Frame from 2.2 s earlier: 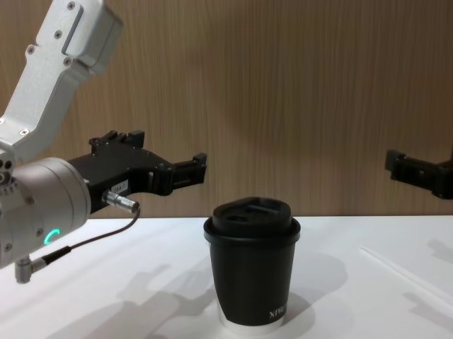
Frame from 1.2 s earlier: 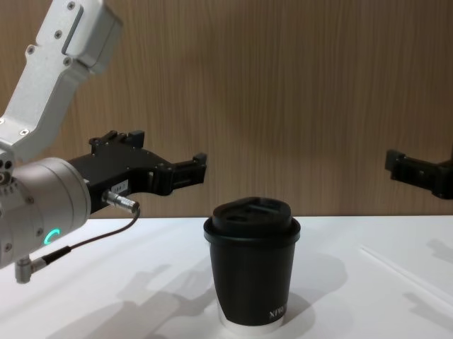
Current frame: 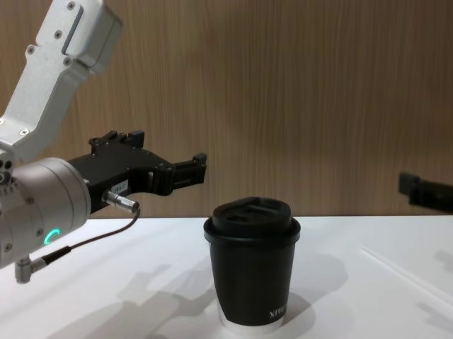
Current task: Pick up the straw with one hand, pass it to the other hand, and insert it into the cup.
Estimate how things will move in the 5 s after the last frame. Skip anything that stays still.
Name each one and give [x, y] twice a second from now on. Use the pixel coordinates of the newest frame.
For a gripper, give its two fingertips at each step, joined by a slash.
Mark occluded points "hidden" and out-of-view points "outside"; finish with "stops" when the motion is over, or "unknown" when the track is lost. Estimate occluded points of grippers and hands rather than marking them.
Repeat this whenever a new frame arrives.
white straw: [413, 278] [413, 278] [413, 278] [413, 278] [413, 278] [413, 278] [413, 278] [413, 278] [415, 281] [420, 287] [424, 293]
right gripper: [406, 183]/[452, 169] [420, 237]/[452, 219] [435, 290]/[452, 269] [439, 309]/[452, 286] [441, 319]/[452, 295] [444, 325]/[452, 301] [447, 324]/[452, 302] [450, 322]/[452, 303] [452, 321]/[452, 304] outside outside

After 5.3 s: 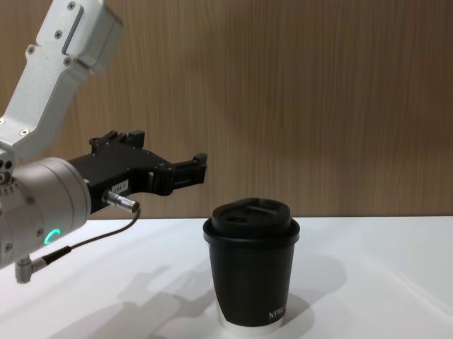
white straw: [427, 297] [405, 290] [406, 266] [403, 165] [401, 95] hidden hidden hidden hidden hidden hidden
left gripper: [138, 136]/[201, 160] [138, 136]/[201, 160] [138, 136]/[201, 160] [138, 136]/[201, 160] [138, 136]/[201, 160] [138, 136]/[201, 160] [144, 130]/[206, 150] [158, 106]/[220, 115] [188, 69]/[239, 59] [216, 4]/[260, 0] outside

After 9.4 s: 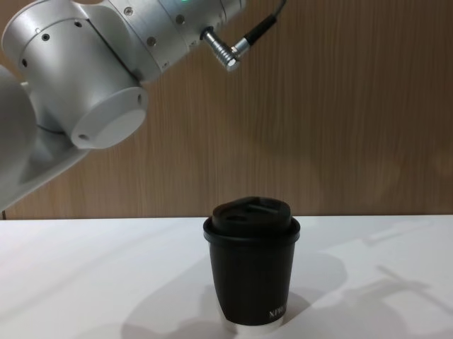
white straw: hidden hidden hidden hidden hidden hidden [418, 8] [349, 24] [272, 36] [259, 44] [245, 52]
left gripper: outside outside outside outside outside outside outside outside [278, 0]/[286, 0] [266, 6]/[273, 7] [253, 12]/[261, 14]

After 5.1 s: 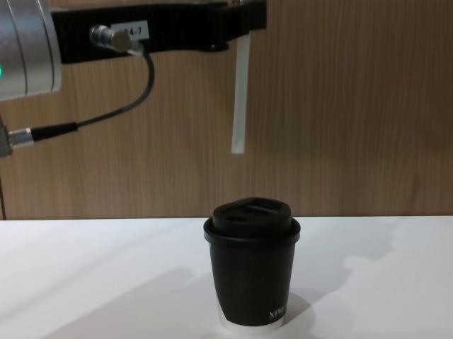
white straw: [243, 54] [235, 73] [237, 89] [243, 102] [249, 108] [255, 110] [252, 137] [241, 190] stops
left gripper: [251, 13]/[258, 15] [242, 48]/[249, 50] [243, 74]/[250, 77] [248, 93]/[255, 96] [254, 104]/[261, 108] [258, 109]/[266, 113] [256, 109]/[276, 117] [245, 98]/[291, 113] [226, 66]/[290, 81] [195, 33]/[255, 40] [164, 0]/[221, 0]

